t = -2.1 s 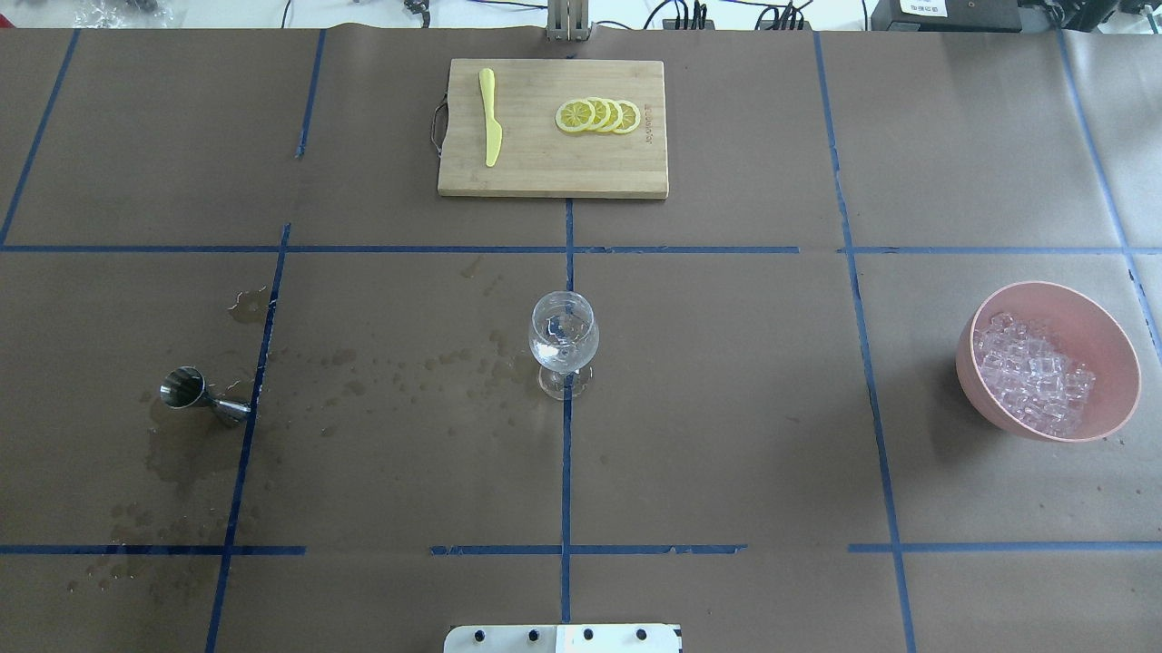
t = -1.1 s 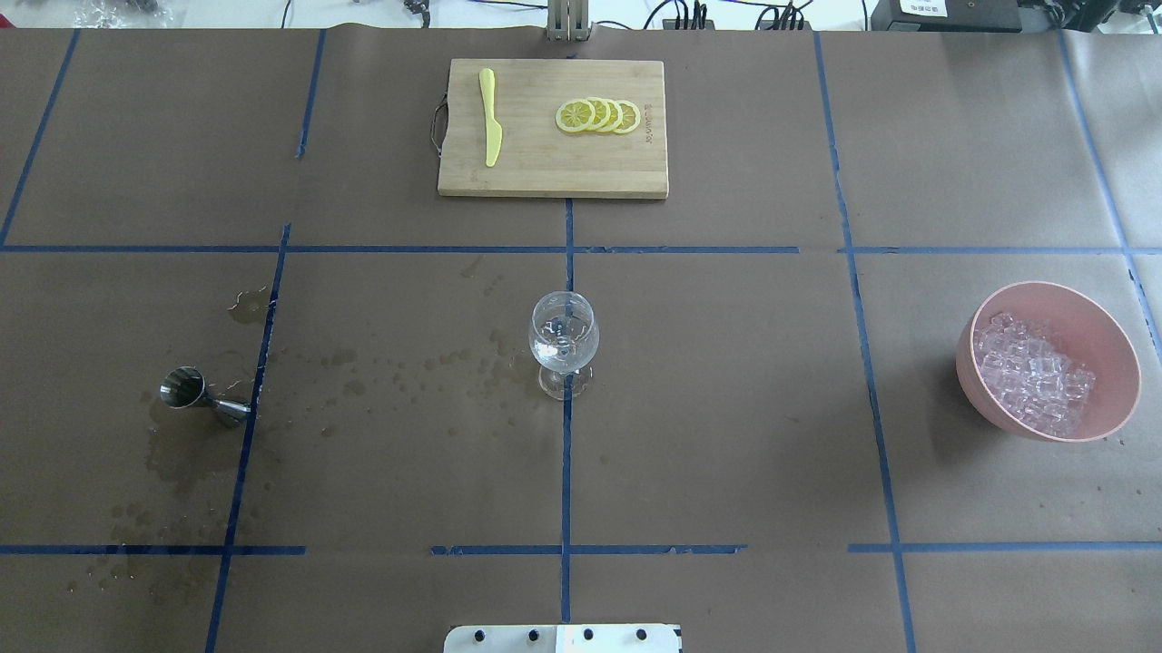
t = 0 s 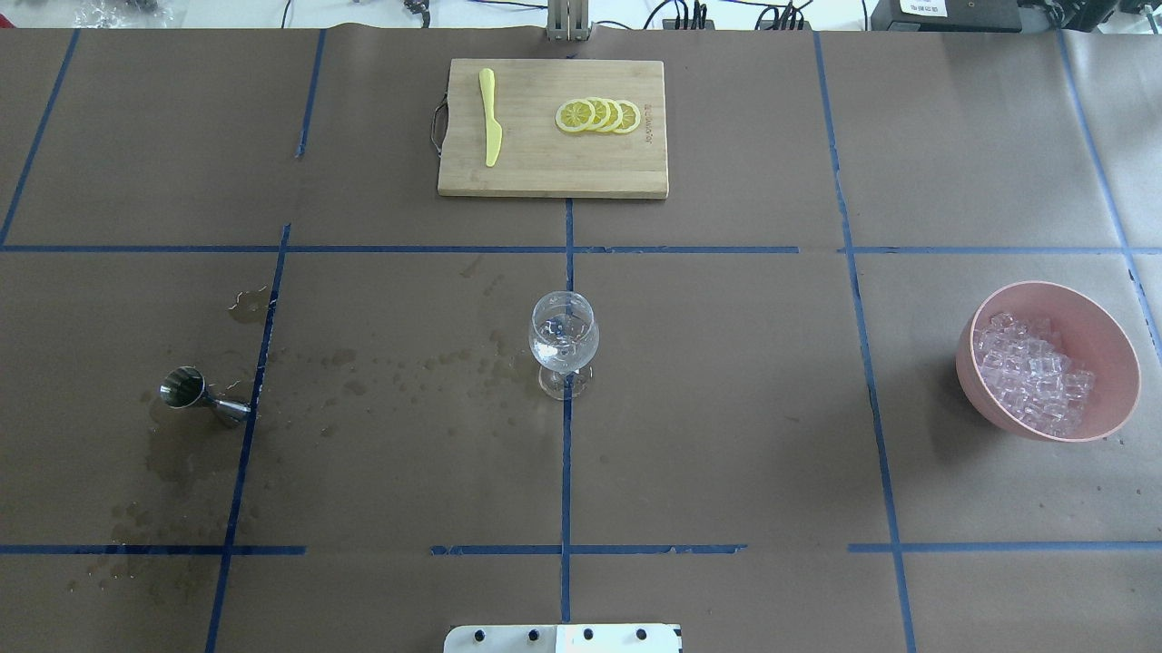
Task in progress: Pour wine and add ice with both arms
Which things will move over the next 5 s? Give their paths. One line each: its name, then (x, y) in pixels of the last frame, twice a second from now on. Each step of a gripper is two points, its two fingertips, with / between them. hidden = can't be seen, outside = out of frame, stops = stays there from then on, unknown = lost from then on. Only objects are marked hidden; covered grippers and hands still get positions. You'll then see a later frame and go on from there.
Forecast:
robot's left gripper: outside outside outside outside/(26, 253) (76, 279)/(139, 303) (99, 314)/(167, 336) (127, 357)/(196, 379) (165, 373)/(233, 393) (164, 382)/(231, 401) (181, 388)/(232, 403) (196, 393)/(238, 405)

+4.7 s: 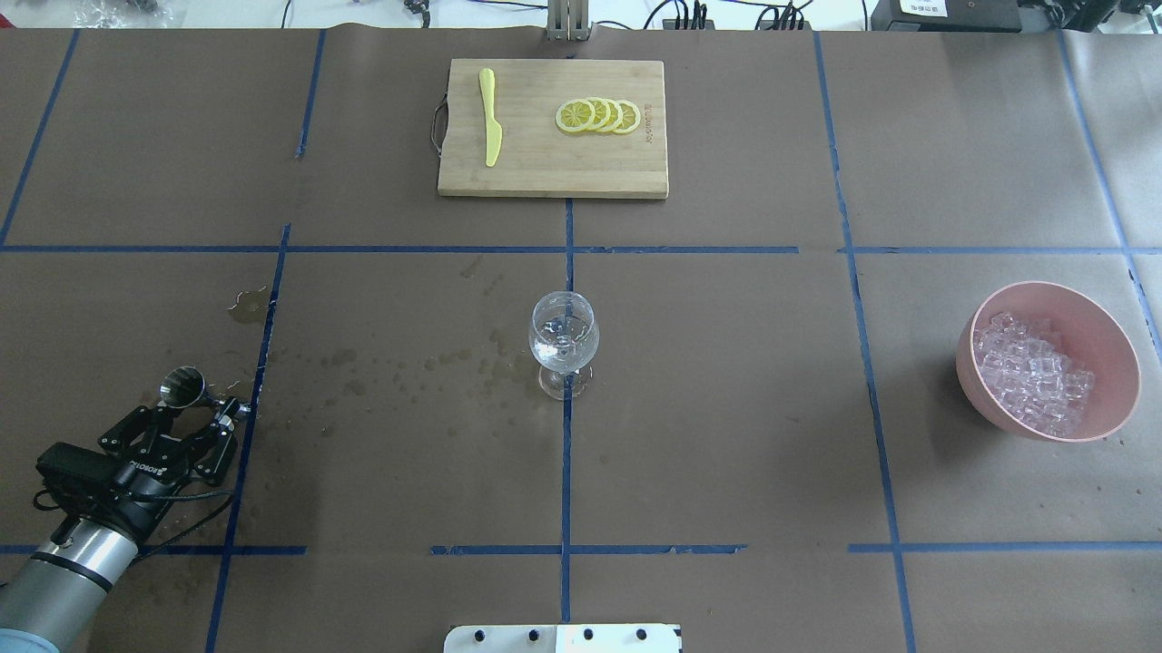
steel jigger: (203, 394) (203, 394) (205, 394) (206, 394) (210, 391) (221, 385) (276, 363) (346, 337) (417, 316) (464, 302) (485, 292)
robot's left gripper: (192, 390)/(233, 402) (197, 393)/(238, 406) (208, 394)/(231, 401) (213, 393)/(228, 398) (212, 391)/(227, 395) (231, 381)/(246, 387) (279, 361)/(295, 368) (347, 334)/(363, 341) (423, 314)/(439, 322) (471, 308)/(488, 317) (479, 291)/(495, 301)

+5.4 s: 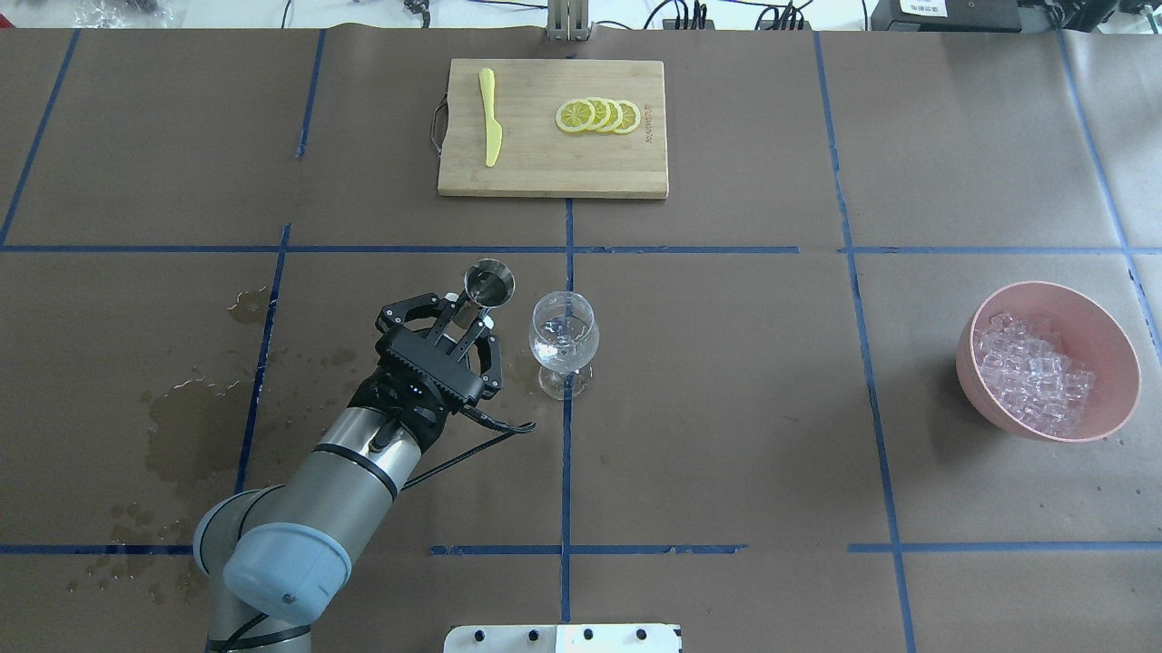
steel jigger: (487, 288) (495, 280) (504, 273) (501, 270) (500, 264) (501, 257) (499, 255) (504, 258) (508, 259) (492, 260) (456, 262)
robot's left gripper: (473, 289)/(488, 300) (477, 268)/(491, 280) (489, 262)/(501, 275) (487, 257)/(496, 270) (494, 247)/(501, 260) (492, 242)/(498, 255) (490, 238)/(492, 251) (496, 241)/(496, 254) (502, 244)/(502, 256) (497, 242)/(502, 255) (444, 241)/(456, 254)

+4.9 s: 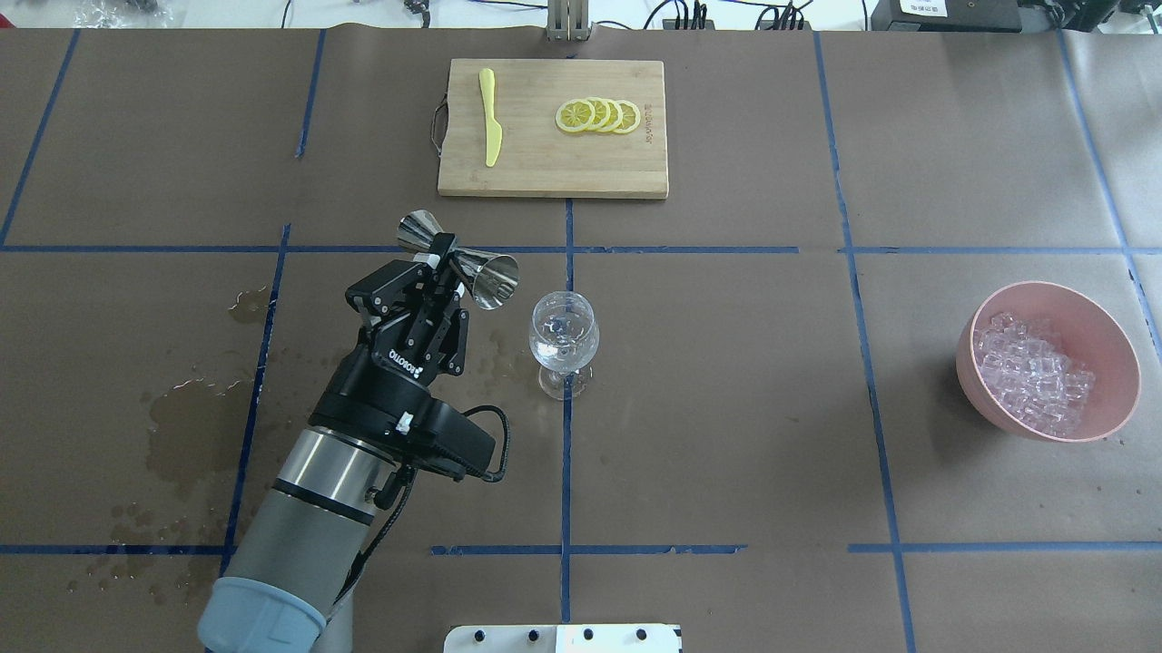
steel jigger: (459, 261) (426, 266) (335, 304) (229, 337) (183, 358) (155, 374) (164, 382) (173, 390) (175, 391) (191, 384) (200, 383)
robot's left gripper: (452, 239)/(463, 252) (405, 252)/(418, 264) (325, 281)/(339, 293) (227, 314)/(243, 326) (168, 350)/(184, 365) (162, 369)/(176, 381) (162, 381)/(175, 391) (187, 392)/(199, 399) (185, 388)/(198, 395) (205, 377)/(217, 384) (210, 379)/(223, 387)

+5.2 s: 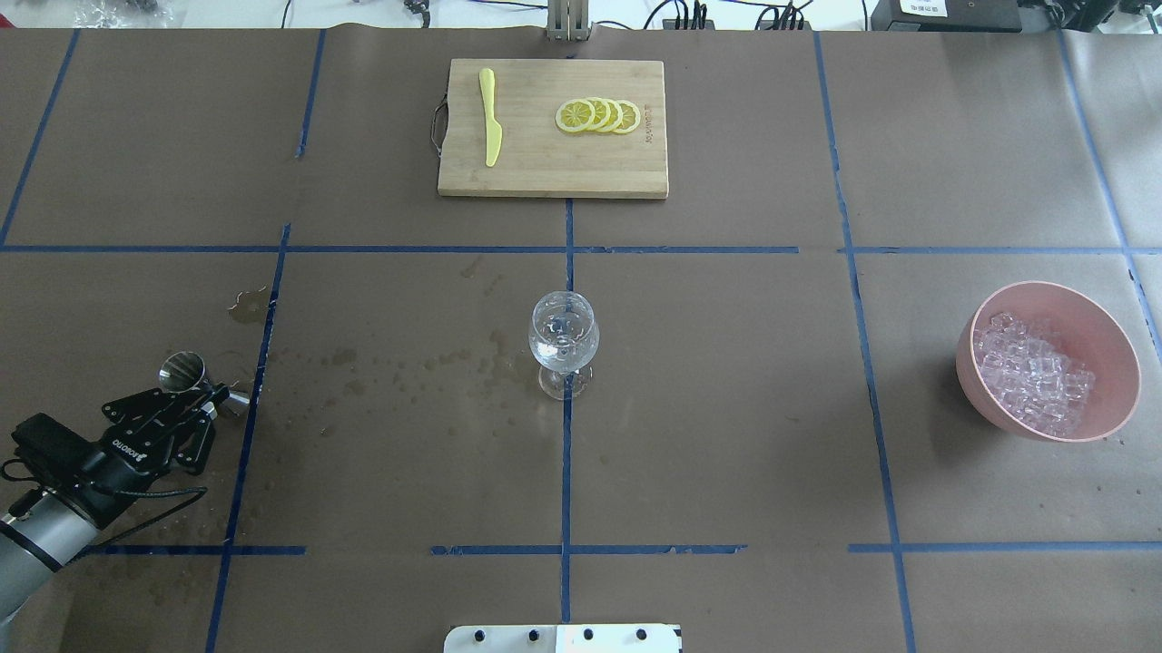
robot's left gripper: (212, 382)/(224, 389) (213, 386)/(225, 394) (213, 388)/(225, 396) (214, 389)/(226, 397) (214, 390)/(226, 397) (213, 389)/(227, 398) (204, 384)/(233, 402) (174, 366)/(232, 398) (158, 340)/(220, 372) (115, 243)/(184, 282) (65, 123)/(138, 166)

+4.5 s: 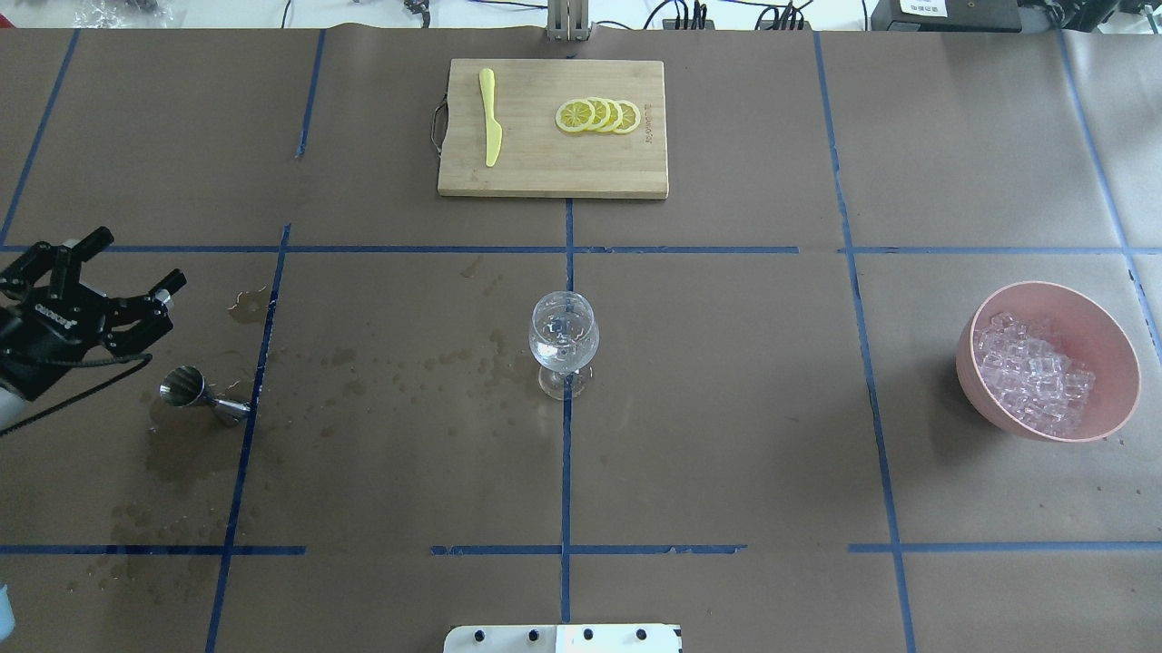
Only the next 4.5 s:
robot's left gripper: (112, 234)/(181, 275) (61, 117)/(133, 160) outside outside outside outside outside outside stops
robot's right gripper: outside outside outside outside outside outside outside (1063, 341)/(1133, 329) (1037, 369)/(1091, 357) (1025, 385)/(1070, 374)

